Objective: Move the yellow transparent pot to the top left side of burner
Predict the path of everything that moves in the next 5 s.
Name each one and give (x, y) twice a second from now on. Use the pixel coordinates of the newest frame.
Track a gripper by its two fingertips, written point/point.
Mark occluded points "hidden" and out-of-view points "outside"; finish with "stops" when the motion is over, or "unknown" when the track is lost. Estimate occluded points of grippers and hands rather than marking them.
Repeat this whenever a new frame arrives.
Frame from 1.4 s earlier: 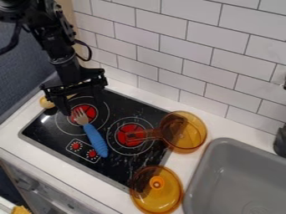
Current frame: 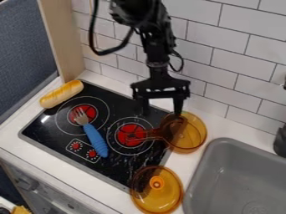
yellow transparent pot: (178, 132) (178, 133) (189, 132) (182, 132) (157, 115) (113, 96) (94, 95) (100, 94) (102, 93) stops
black robot gripper: (145, 115)/(178, 116) (155, 128)/(175, 131) (165, 133)/(172, 133) (157, 133)/(163, 133) (132, 120)/(139, 119) (93, 110)/(98, 108) (78, 110)/(83, 108) (86, 108)/(90, 105) (89, 107)/(94, 104) (84, 114)/(99, 98) (83, 107)/(99, 87)

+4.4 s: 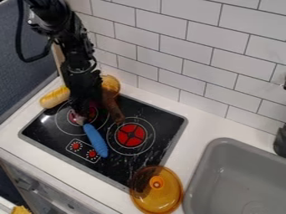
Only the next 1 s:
black robot gripper: (84, 116)/(99, 100) (83, 108)/(100, 89) (82, 102)/(98, 81)

